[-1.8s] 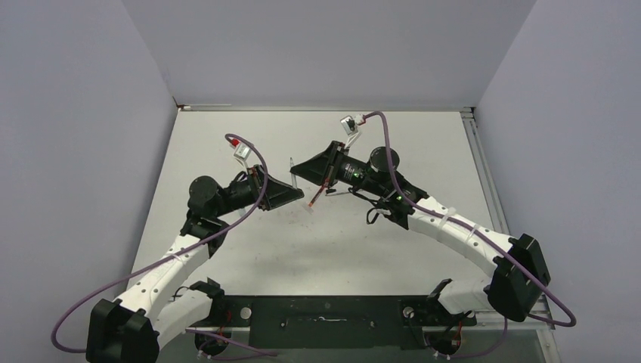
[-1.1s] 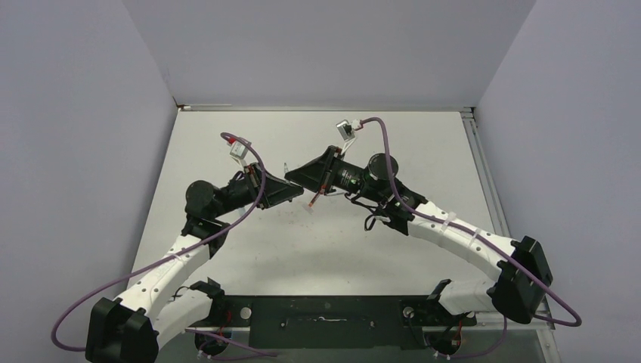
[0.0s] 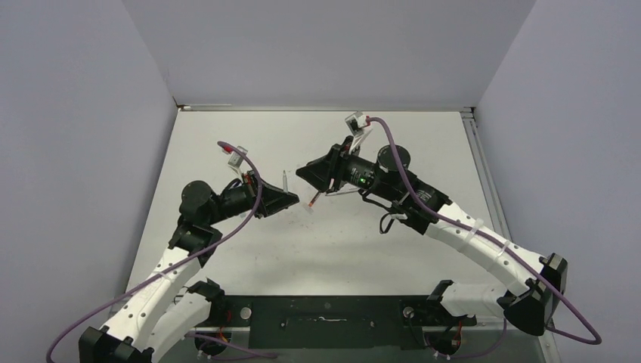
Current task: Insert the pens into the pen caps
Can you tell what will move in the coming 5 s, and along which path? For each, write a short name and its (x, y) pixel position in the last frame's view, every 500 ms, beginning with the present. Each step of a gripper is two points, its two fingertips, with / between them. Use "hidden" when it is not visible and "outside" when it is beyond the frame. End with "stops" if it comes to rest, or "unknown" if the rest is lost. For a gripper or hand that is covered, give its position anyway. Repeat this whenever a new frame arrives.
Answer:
white pen with black tip: (285, 189) (279, 205) (276, 212) stops
white pen with magenta end: (346, 192) (346, 192) (346, 192) (346, 192) (346, 194) (348, 201) (350, 208) stops
robot's left gripper: (298, 196)/(298, 197) (288, 214)/(290, 216) (283, 221)/(285, 223) stops
robot's right gripper: (298, 170)/(308, 163) (317, 176)/(333, 165) (330, 183)/(345, 174) (338, 183)/(350, 176) (342, 188)/(354, 182) (340, 193)/(353, 185) (332, 198)/(345, 189) (325, 198)/(337, 188) stops

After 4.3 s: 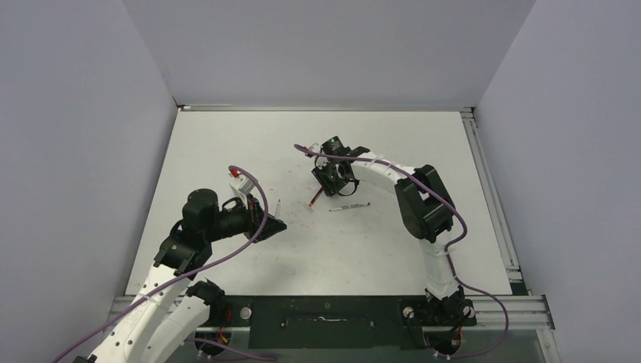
robot's right gripper: (327, 195)/(333, 190) (328, 195)/(333, 190) (330, 193)/(335, 191) (329, 192)/(343, 185) (338, 203)/(352, 191) (338, 207)/(350, 195) (340, 206)/(351, 195) (341, 207)/(352, 196) (342, 206)/(352, 197) (342, 204)/(348, 199) (342, 204)/(346, 201)

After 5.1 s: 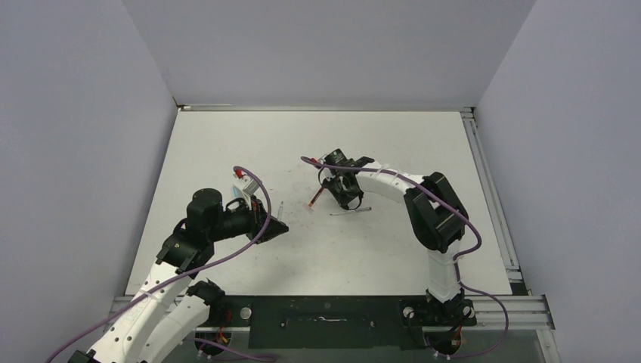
white pen with black tip: (279, 215) (283, 214) (289, 211) (294, 210) (294, 211) (293, 212) stops
black pen cap: (346, 206) hidden hidden (311, 168) (297, 174) (292, 180) (292, 185) (292, 190) (290, 195) (288, 197) (288, 199)
robot's left gripper: (286, 225)/(288, 227) (288, 225)/(290, 227) (298, 218)/(300, 220) (304, 220)/(304, 222) (304, 221)/(304, 223) stops
robot's right gripper: (342, 204)/(346, 201) (337, 189)/(341, 187) (328, 166)/(333, 165) (311, 162)/(315, 161) (296, 168)/(298, 166) (290, 175)/(293, 173) (290, 179)/(292, 178) (290, 185)/(293, 184) (289, 189)/(292, 188) (286, 193)/(289, 191) (286, 196)/(289, 193)

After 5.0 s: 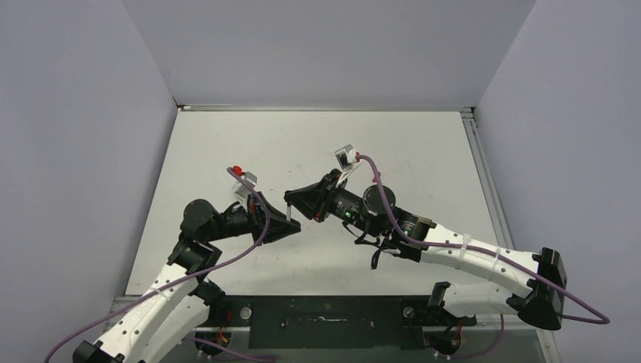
white pen with black tip: (288, 213) (288, 208) (289, 204) (288, 204) (287, 208) (285, 208) (278, 195) (269, 185) hidden (254, 197) (253, 199)
black pen cap: (288, 200) (288, 195) (289, 191) (288, 191) (286, 195) (285, 195) (279, 182) (269, 171) hidden hidden hidden
robot's left gripper: (300, 223)/(300, 226) (300, 218)/(301, 221) (301, 213)/(301, 215) (300, 214)/(301, 217) (298, 219)/(299, 221) (296, 219)/(297, 221) (285, 206)/(288, 207) (268, 195)/(271, 195) (255, 202)/(259, 202) (252, 210)/(256, 209) (249, 210)/(258, 209)
robot's right gripper: (286, 196)/(289, 194) (286, 193)/(289, 190) (285, 188)/(289, 185) (287, 188)/(290, 185) (283, 192)/(289, 189) (283, 181)/(301, 171) (314, 177)/(337, 168) (318, 201)/(340, 191) (319, 211)/(340, 199) (325, 216)/(346, 204) (326, 218)/(347, 205)

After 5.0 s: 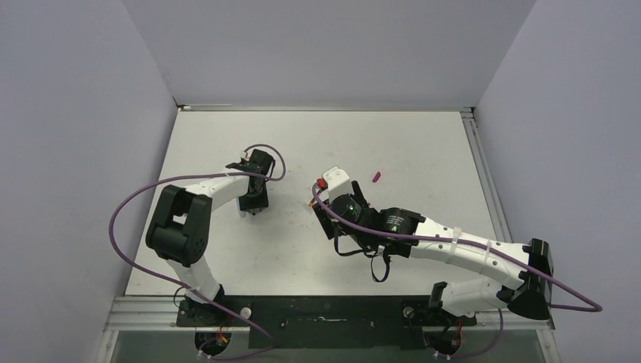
red-orange pen: (319, 194) (319, 194) (319, 194) (319, 194) (319, 194) (319, 194) (323, 194) (323, 194) (326, 189) (331, 182) (322, 180)
robot's left gripper: (248, 210)/(258, 209) (247, 189)/(264, 188) (252, 196)/(270, 197) (254, 198)/(272, 201) (253, 197)/(271, 200) (253, 197)/(271, 200) (252, 197)/(271, 200) (252, 197)/(271, 200) (257, 198)/(275, 201) (283, 198)/(297, 200) (300, 193)/(307, 193)
robot's right gripper: (326, 218)/(347, 205) (327, 210)/(351, 197) (319, 195)/(342, 187) (319, 184)/(338, 183) (317, 182)/(334, 182) (319, 186)/(331, 185) (323, 186)/(327, 186) (321, 185)/(325, 184) (324, 176)/(328, 176) (328, 167)/(333, 167) (323, 163)/(326, 163)

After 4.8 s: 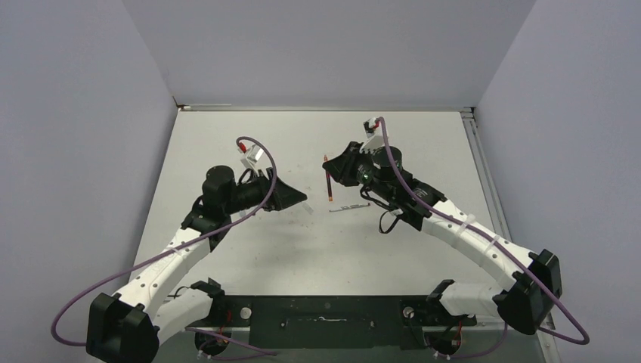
red-orange pen: (327, 178) (311, 184) (297, 188) (290, 187) (286, 188) (280, 191) (275, 195) (270, 207) stops
robot's left gripper: (297, 195)/(306, 195) (302, 187)/(304, 189) (300, 185)/(301, 187) (300, 186)/(300, 188) (300, 186)/(300, 187) (299, 189)/(300, 190) (284, 198)/(286, 198) (277, 212)/(280, 213) stops
robot's right gripper: (325, 164)/(329, 164) (311, 165)/(313, 165) (290, 174)/(292, 174) (286, 170)/(289, 170) (283, 170)/(285, 170) (283, 173)/(287, 172) (303, 163)/(316, 160) (306, 190)/(321, 184) (300, 205)/(313, 197) (300, 209)/(310, 203) (304, 208)/(308, 205)

